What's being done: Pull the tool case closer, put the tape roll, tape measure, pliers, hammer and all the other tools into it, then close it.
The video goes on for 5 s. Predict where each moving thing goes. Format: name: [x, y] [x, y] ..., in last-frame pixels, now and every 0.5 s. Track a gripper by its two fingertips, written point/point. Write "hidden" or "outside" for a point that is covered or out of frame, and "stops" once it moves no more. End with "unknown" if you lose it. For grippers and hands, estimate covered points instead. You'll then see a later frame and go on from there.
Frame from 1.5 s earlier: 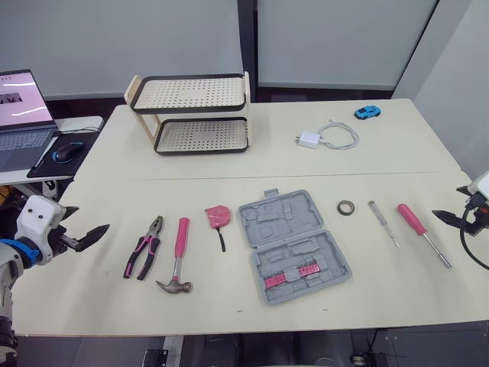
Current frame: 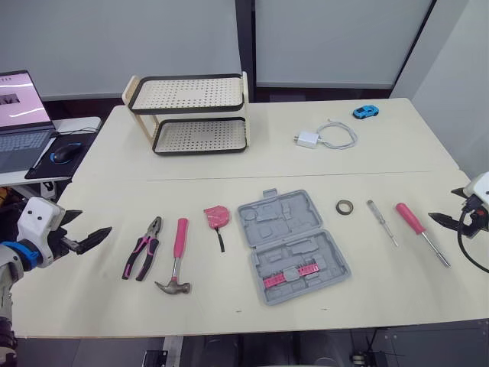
grey plastic tool case: [294, 246] [294, 246] [294, 246] [294, 246] [295, 247] [295, 247] [296, 248] [296, 261] [298, 270] [299, 279] [299, 287]
left gripper: [83, 211]/[112, 227] [137, 224]/[157, 235] [190, 237]/[201, 243] [243, 249]/[245, 252] [247, 248]/[249, 250] [251, 247]/[253, 248] [255, 245]/[258, 247] [255, 257]/[258, 258] [255, 264]/[258, 266] [255, 272]/[258, 274] [255, 279]/[257, 281]
right gripper: [451, 191]/[428, 213] [413, 201]/[397, 217] [375, 211]/[366, 220] [337, 221]/[335, 223] [335, 227]/[332, 229] [332, 233]/[330, 235] [330, 239]/[328, 242] [332, 255]/[330, 256] [334, 263]/[332, 265] [336, 271]/[334, 273] [337, 278]/[334, 281]

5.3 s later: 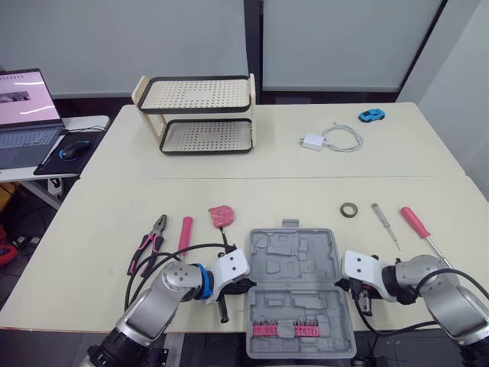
left gripper: [254, 283]/[257, 284] [254, 283]/[257, 284] [242, 285]/[244, 287] [172, 262]/[186, 267] [102, 239]/[128, 246] [64, 223]/[96, 232] [77, 210]/[108, 221] [122, 181]/[149, 198] [199, 171]/[220, 197] [255, 191]/[270, 224] [278, 191]/[295, 227]
right gripper: [336, 282]/[334, 284] [336, 282]/[334, 284] [353, 281]/[351, 284] [405, 255]/[399, 265] [458, 230]/[447, 247] [487, 213]/[469, 234] [480, 211]/[452, 232] [453, 206]/[429, 230] [410, 201]/[393, 228] [371, 202]/[360, 228] [356, 206]/[350, 218]

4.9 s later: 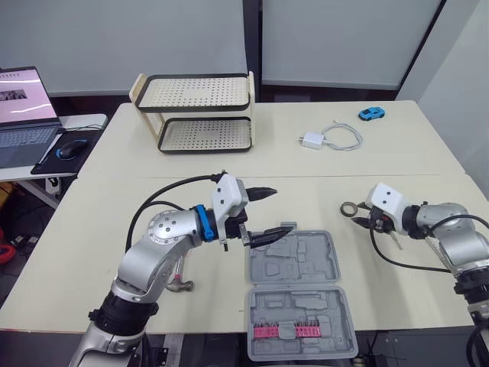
black tape roll: [348, 209] [348, 209] [349, 209] [327, 212] [289, 221] [266, 238] [261, 243] stops
left gripper: [277, 191]/[294, 227] [280, 191]/[296, 227] [283, 191]/[299, 226] [259, 207]/[276, 240] [223, 230]/[243, 259] [219, 233]/[239, 261] stops
right gripper: [357, 206]/[351, 219] [353, 208]/[348, 216] [349, 209]/[346, 214] [325, 214]/[322, 217] [286, 224]/[284, 228] [263, 241]/[261, 244] [259, 245]/[257, 248] [258, 245]/[256, 248] [258, 245]/[255, 248] [259, 245]/[257, 249] [259, 238]/[255, 250]

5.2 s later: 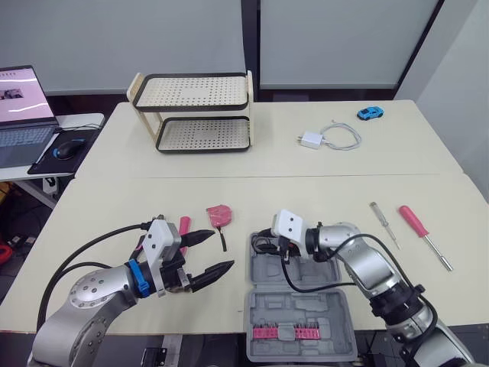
left gripper: [215, 232]/[235, 261] [217, 230]/[235, 261] [216, 230]/[235, 261] [126, 219]/[147, 242] [57, 217]/[82, 234] [44, 224]/[72, 238] [76, 225]/[105, 238] [124, 226]/[155, 238] [172, 228]/[206, 238] [202, 230]/[236, 235] [211, 226]/[240, 228]
right gripper: [257, 234]/[256, 247] [258, 236]/[255, 249] [258, 237]/[255, 249] [362, 211]/[351, 232] [448, 201]/[429, 225] [469, 204]/[448, 225] [428, 194]/[411, 220] [381, 193]/[367, 224] [333, 193]/[324, 228] [306, 193]/[299, 229] [308, 193]/[300, 229]

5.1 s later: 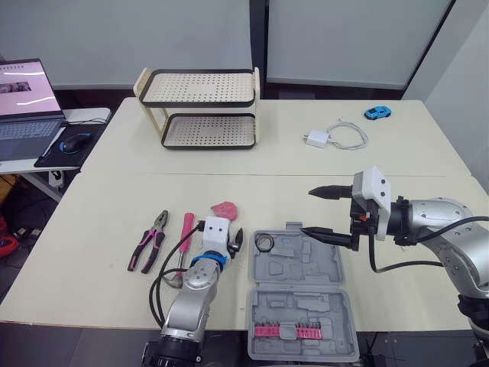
pink tape measure: [225, 213] [225, 213] [228, 229] [227, 258] [225, 273] [224, 286] [223, 291] stops
left gripper: [212, 226]/[241, 227] [225, 227]/[228, 228] [225, 245]/[228, 246] [223, 278]/[227, 279] [221, 294]/[225, 296] [220, 308]/[224, 310] [217, 313]/[220, 316] [214, 313]/[217, 316] [200, 307]/[216, 321] [177, 284]/[194, 321] [201, 268]/[203, 316]
right gripper: [308, 193]/[300, 229] [309, 192]/[300, 228] [304, 198]/[297, 236] [303, 203]/[296, 241] [304, 204]/[297, 242] [303, 205]/[297, 243] [302, 211]/[298, 251] [296, 239]/[303, 287] [293, 233]/[299, 282] [290, 230]/[294, 279] [292, 236]/[297, 285]

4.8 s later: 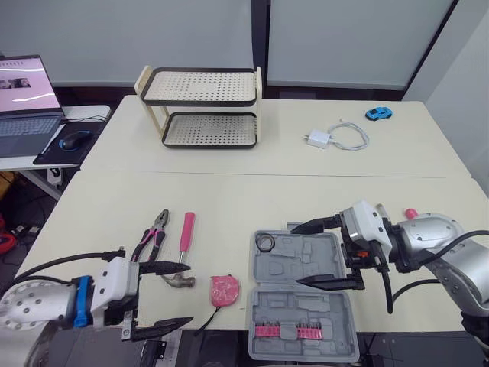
pink tape measure: [223, 291] [223, 291] [223, 291] [223, 291] [220, 293] [228, 269] [281, 255] [303, 255] [305, 254] [356, 266] [381, 296]
left gripper: [191, 268]/[194, 318] [216, 269]/[217, 312] [222, 270]/[222, 311] [222, 274]/[222, 309] [218, 277]/[217, 309] [225, 252]/[224, 287] [277, 235]/[279, 273] [300, 236]/[301, 274] [302, 233]/[303, 272] [270, 250]/[267, 307] [267, 264]/[264, 324]
right gripper: [290, 232]/[296, 281] [293, 242]/[298, 291] [294, 244]/[299, 294] [294, 245]/[298, 295] [293, 245]/[298, 295] [309, 242]/[309, 284] [319, 249]/[312, 263] [301, 255]/[295, 251] [300, 256]/[296, 255] [351, 268]/[348, 266] [377, 294]/[374, 297]

